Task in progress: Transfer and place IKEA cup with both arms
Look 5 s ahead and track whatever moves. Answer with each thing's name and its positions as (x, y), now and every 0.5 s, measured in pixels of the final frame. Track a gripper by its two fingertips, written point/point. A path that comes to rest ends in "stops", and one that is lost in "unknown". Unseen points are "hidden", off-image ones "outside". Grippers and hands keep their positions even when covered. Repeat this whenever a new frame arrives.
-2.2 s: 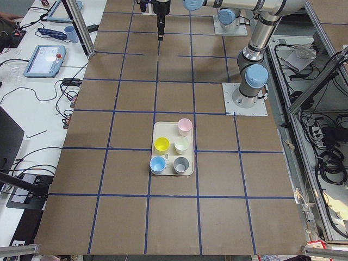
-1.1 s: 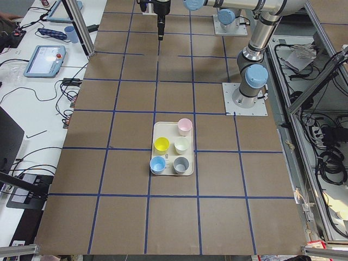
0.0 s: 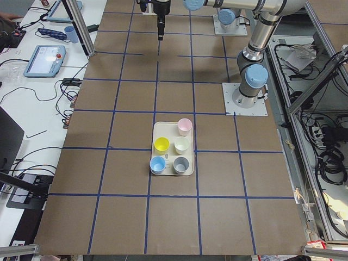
robot's left gripper: (160, 41)/(161, 29) (160, 40)/(161, 29) (162, 38)/(162, 26) (164, 35)/(162, 19) (165, 26)/(163, 8) (165, 10)/outside (167, 2)/outside (169, 0)/outside outside stops

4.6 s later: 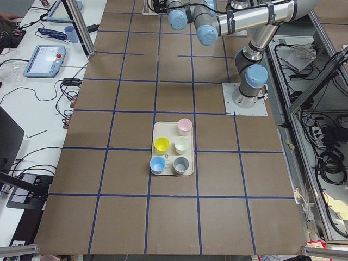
robot's left gripper: outside outside outside outside outside outside outside outside (166, 24)/(166, 23) (165, 52)/(165, 51) (168, 81)/(168, 81)

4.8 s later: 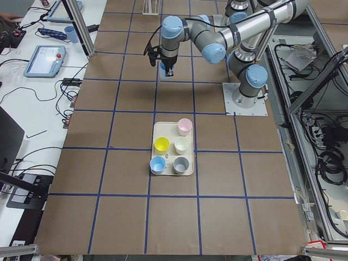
light blue cup: (165, 71) (167, 93) (167, 110) (166, 117) (164, 124) stops
robot's left gripper: (167, 71)/(167, 70) (168, 100)/(168, 99) (166, 119)/(166, 119) (163, 129)/(163, 128) (164, 132)/(164, 131) (166, 132)/(166, 131) (166, 133)/(166, 130) (166, 135)/(167, 127) (166, 132)/(166, 129) (166, 133)/(167, 127) (166, 133)/(167, 123)

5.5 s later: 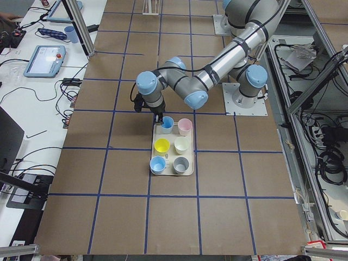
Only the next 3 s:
robot's left gripper: (161, 121)/(163, 110) (154, 84)/(154, 73) (159, 52)/(159, 41) (163, 44)/(163, 33) stops

